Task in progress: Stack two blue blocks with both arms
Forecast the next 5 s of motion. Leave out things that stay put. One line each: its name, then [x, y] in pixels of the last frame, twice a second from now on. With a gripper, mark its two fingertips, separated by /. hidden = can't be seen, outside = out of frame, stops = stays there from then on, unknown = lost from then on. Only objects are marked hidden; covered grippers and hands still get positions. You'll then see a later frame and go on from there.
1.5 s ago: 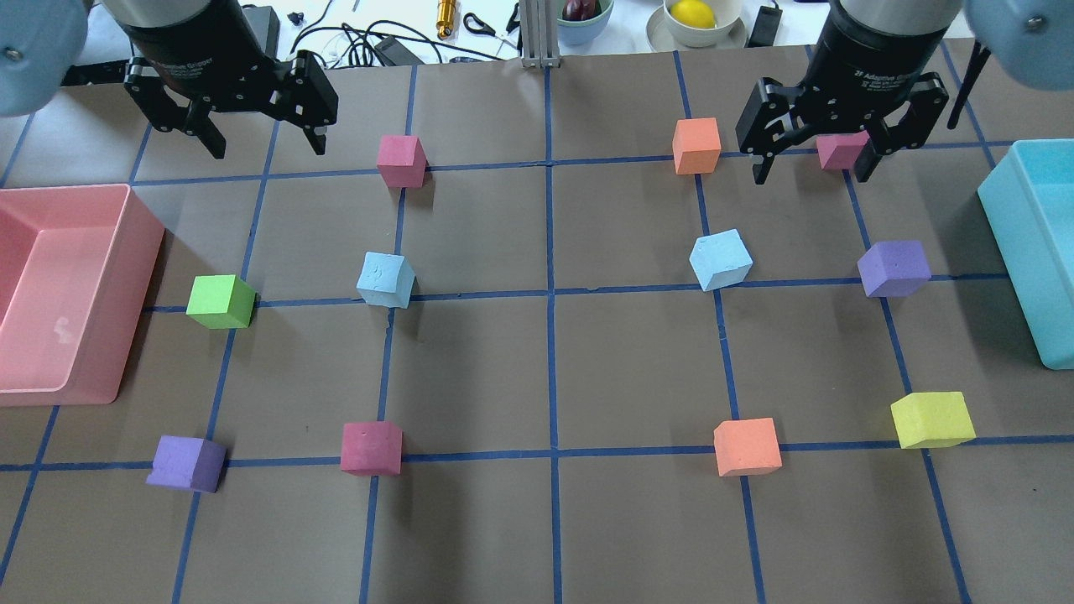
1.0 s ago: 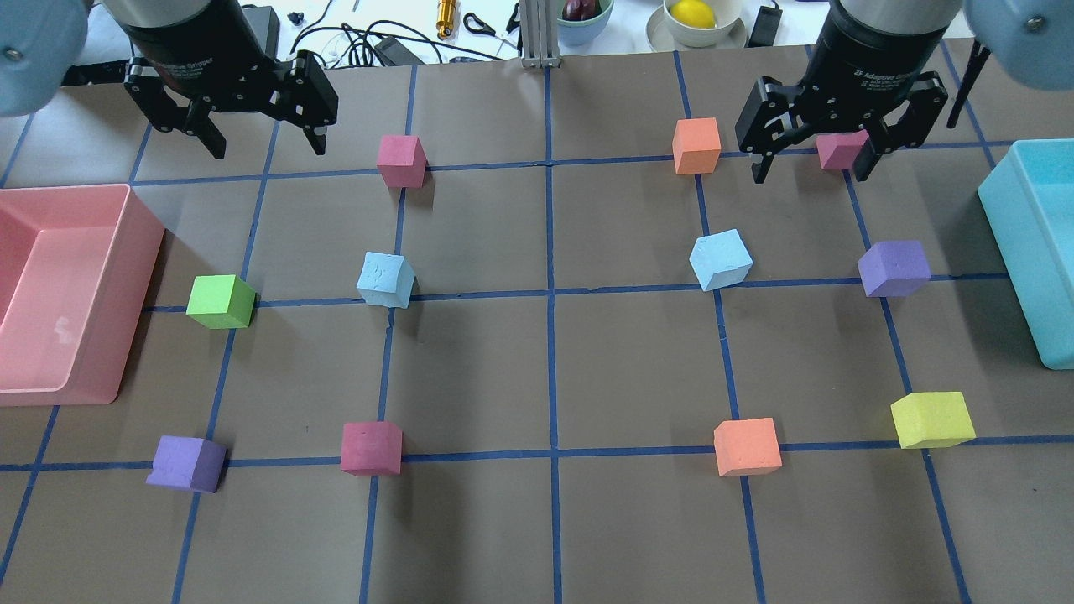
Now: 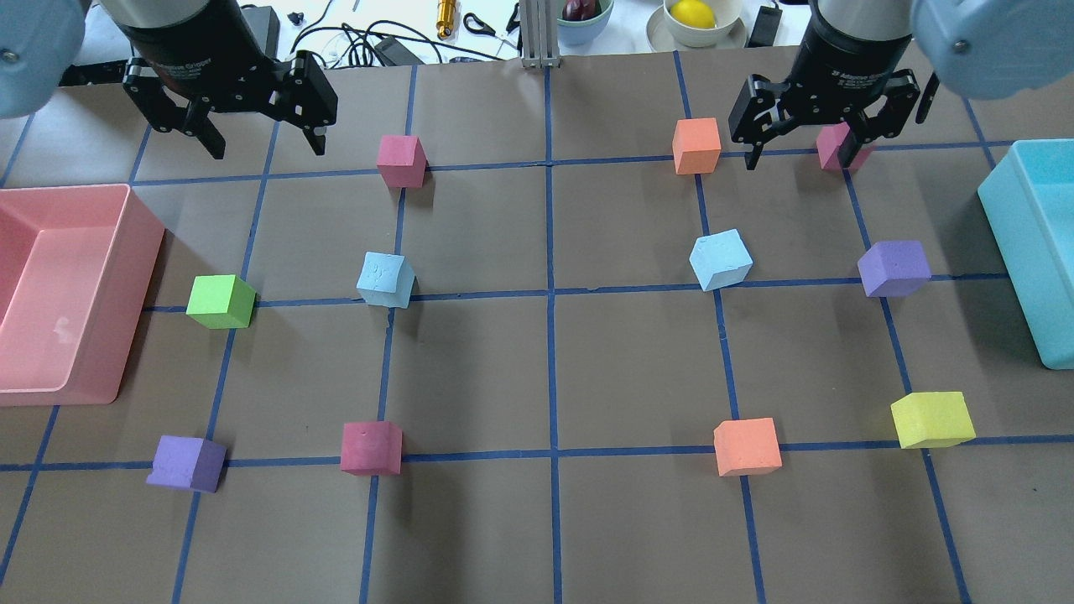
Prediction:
light blue block: [720, 260] [720, 260] [720, 260] [719, 260] [717, 257] [707, 220] [631, 173] [574, 176] [558, 190] [550, 195] [549, 196]
robot's left gripper: [226, 152]/[318, 148] [226, 153]/[318, 149] [226, 153]/[318, 149] [226, 156]/[318, 151] [227, 156]/[319, 151] [228, 156]/[320, 151] [224, 159]/[316, 154] [228, 168]/[318, 163] [237, 199]/[315, 196] [288, 232]/[353, 228] [319, 252]/[379, 245]
robot's right gripper: [747, 160]/[830, 158] [719, 175]/[789, 171] [700, 225]/[760, 220] [693, 259]/[751, 255] [695, 268]/[743, 264] [684, 208]/[720, 208] [609, 159]/[644, 161] [558, 178]/[592, 179] [543, 195]/[575, 196] [535, 199]/[567, 200] [529, 200]/[573, 202]

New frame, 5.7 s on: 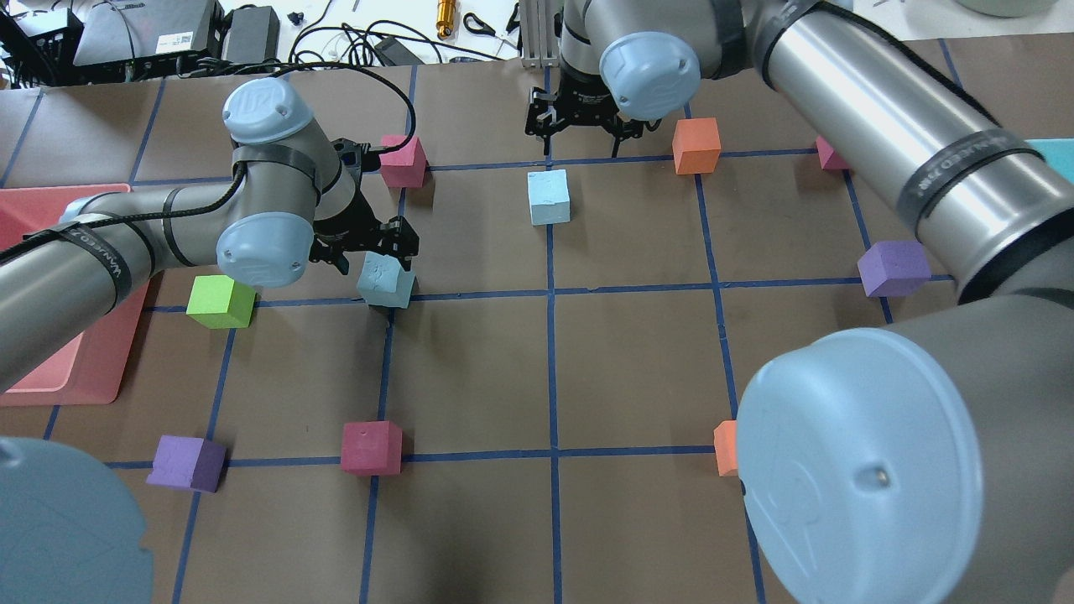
light blue block: [386, 279] [388, 275] [389, 272] [428, 214] [484, 177] [528, 164] [545, 171] stops
robot's left gripper: [348, 268]/[405, 264] [359, 284]/[413, 283] [370, 275]/[403, 276] [402, 213]/[433, 211] [478, 168]/[508, 163] [517, 169]/[547, 163] [528, 175]/[558, 169] [522, 180]/[572, 171] [483, 143]/[544, 134] [339, 132]/[409, 132] [255, 180]/[339, 182]
robot's right gripper: [551, 151]/[613, 154] [644, 126]/[719, 126] [684, 118]/[772, 117] [690, 144]/[779, 143] [711, 146]/[801, 147] [762, 131]/[852, 135] [780, 158]/[872, 161] [779, 168]/[872, 172] [780, 175]/[872, 179] stops

